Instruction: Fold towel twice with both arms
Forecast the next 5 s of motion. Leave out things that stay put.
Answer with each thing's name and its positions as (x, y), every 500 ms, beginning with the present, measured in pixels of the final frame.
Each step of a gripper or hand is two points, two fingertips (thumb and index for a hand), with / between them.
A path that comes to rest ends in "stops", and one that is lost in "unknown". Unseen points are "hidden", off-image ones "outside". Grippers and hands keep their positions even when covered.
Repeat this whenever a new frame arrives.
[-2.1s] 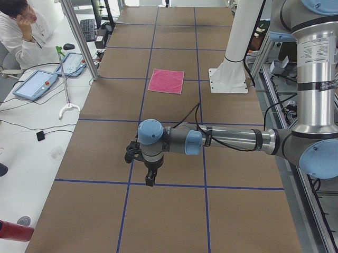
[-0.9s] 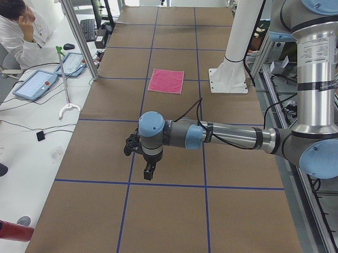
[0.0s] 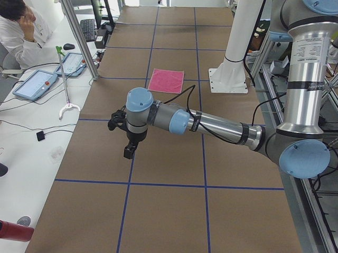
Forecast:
person's hand: (20, 21)/(23, 15) (20, 21)/(24, 15) (20, 21)/(24, 16) (21, 21)/(24, 16) (21, 21)/(25, 16) (21, 21)/(25, 16) (21, 21)/(25, 16) (21, 21)/(25, 16) (22, 21)/(26, 16) (26, 22)/(31, 17) (28, 22)/(32, 15)
robot's left gripper: (130, 157)/(140, 142) (121, 148)/(133, 133) (126, 130)/(136, 117) (139, 111)/(144, 98) (153, 102)/(155, 89) (158, 102)/(160, 89) (161, 100)/(162, 87) (168, 95)/(168, 83) stops
robot's right gripper: (160, 5)/outside (161, 5)/(159, 1) (159, 10)/(159, 7) (158, 21)/(159, 19) (160, 30)/(163, 29) (166, 41)/(171, 40) (172, 55)/(178, 53) (176, 63)/(183, 62) (179, 69)/(184, 67) (178, 72)/(183, 71) (178, 73)/(183, 72)

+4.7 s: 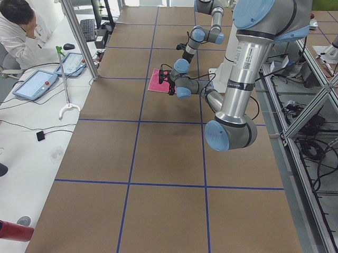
robot's left gripper: (169, 93)/(170, 81) (169, 93)/(170, 81) (169, 94)/(170, 82) (169, 94)/(170, 82) (170, 94)/(170, 82) (175, 93)/(175, 84) (179, 94)/(178, 85) stops

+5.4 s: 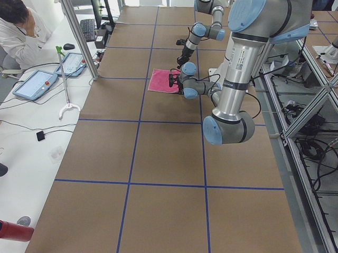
person's hand: (26, 20)/(29, 13) (28, 22)/(33, 16) (30, 23)/(34, 17) (30, 23)/(35, 17) (30, 23)/(35, 16) (28, 22)/(33, 15) (26, 21)/(30, 14) stops
robot's left gripper: (179, 93)/(179, 88) (180, 91)/(179, 86) (180, 89)/(180, 83) (180, 88)/(180, 84) (180, 89)/(180, 86) (180, 88)/(180, 87) (180, 87)/(180, 87) (180, 85)/(180, 85) (180, 83)/(180, 83) (174, 84)/(174, 83) (166, 81)/(166, 81)
robot's right gripper: (179, 69)/(179, 69) (179, 69)/(179, 69) (179, 69)/(179, 69) (179, 69)/(179, 69) (179, 69)/(179, 69) (179, 69)/(179, 69) (179, 69)/(179, 69) (180, 65)/(180, 65) (181, 64)/(181, 64) (174, 64)/(174, 64) (170, 63)/(170, 63)

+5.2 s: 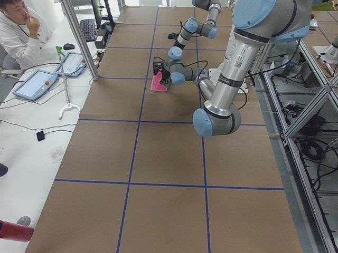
person's hand: (28, 20)/(29, 15) (28, 22)/(30, 17) (35, 23)/(38, 20) (45, 27)/(50, 25) (60, 40)/(65, 38) (68, 47)/(74, 45) (68, 47)/(74, 45) (68, 47)/(74, 45) (68, 46)/(74, 44) (67, 43)/(74, 41) (66, 37)/(72, 36)
robot's left gripper: (162, 81)/(162, 81) (160, 84)/(160, 84) (159, 86)/(159, 86) (159, 87)/(159, 87) (158, 87)/(158, 86) (157, 87)/(157, 86) (156, 89)/(155, 84) (154, 91)/(153, 80) (156, 90)/(156, 79) (161, 92)/(159, 82) (165, 91)/(164, 85)
robot's right gripper: (169, 62)/(169, 62) (167, 61)/(167, 61) (164, 62)/(164, 62) (164, 63)/(164, 63) (163, 64)/(163, 64) (163, 65)/(163, 65) (159, 64)/(161, 64) (154, 61)/(160, 59) (150, 54)/(156, 51) (147, 45)/(151, 42) (146, 44)/(150, 40)

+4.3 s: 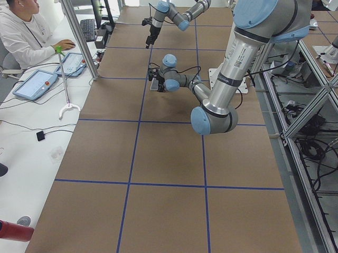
person's hand: (68, 46)/(74, 44) (67, 40)/(73, 39) (66, 34)/(71, 33) (65, 30)/(71, 29) (69, 34)/(74, 32) (74, 38)/(78, 36) (74, 38)/(78, 36) (73, 38)/(78, 36) (73, 38)/(78, 36) (70, 38)/(76, 37) (68, 39)/(74, 38)
robot's left gripper: (159, 91)/(158, 80) (164, 92)/(162, 83) (166, 92)/(165, 86) (167, 93)/(166, 87) (167, 92)/(166, 88) (167, 92)/(166, 88) (167, 91)/(166, 88) (166, 90)/(166, 90) (165, 91)/(165, 91) (165, 90)/(165, 90) (165, 80)/(165, 80)

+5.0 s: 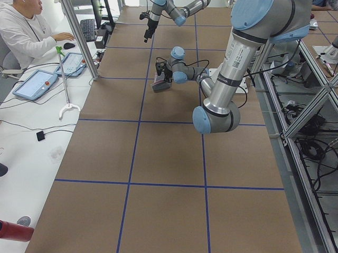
pink and grey towel: (161, 83) (160, 79) (160, 76) (160, 74) stops
person's hand: (68, 38)/(74, 38) (68, 42)/(75, 41) (68, 45)/(75, 44) (68, 43)/(75, 42) (68, 40)/(74, 39) (68, 37)/(74, 36) (68, 38)/(74, 37) (68, 42)/(74, 40) (69, 45)/(75, 44) (60, 42)/(65, 40) (43, 33)/(45, 29)
robot's left gripper: (165, 81)/(165, 80) (166, 74)/(166, 74) (165, 70)/(165, 69) (162, 65)/(162, 65) (161, 63)/(160, 63) (159, 62)/(159, 62) (159, 62)/(159, 61) (160, 63)/(159, 60) (159, 62)/(158, 54) (155, 68)/(156, 59) (141, 93)/(148, 85)
robot's right gripper: (147, 43)/(151, 39) (146, 43)/(151, 39) (146, 43)/(151, 39) (146, 43)/(151, 39) (146, 43)/(151, 39) (146, 43)/(151, 39) (146, 43)/(151, 39) (146, 43)/(151, 39) (146, 42)/(150, 38) (147, 32)/(150, 28) (155, 13)/(155, 8)

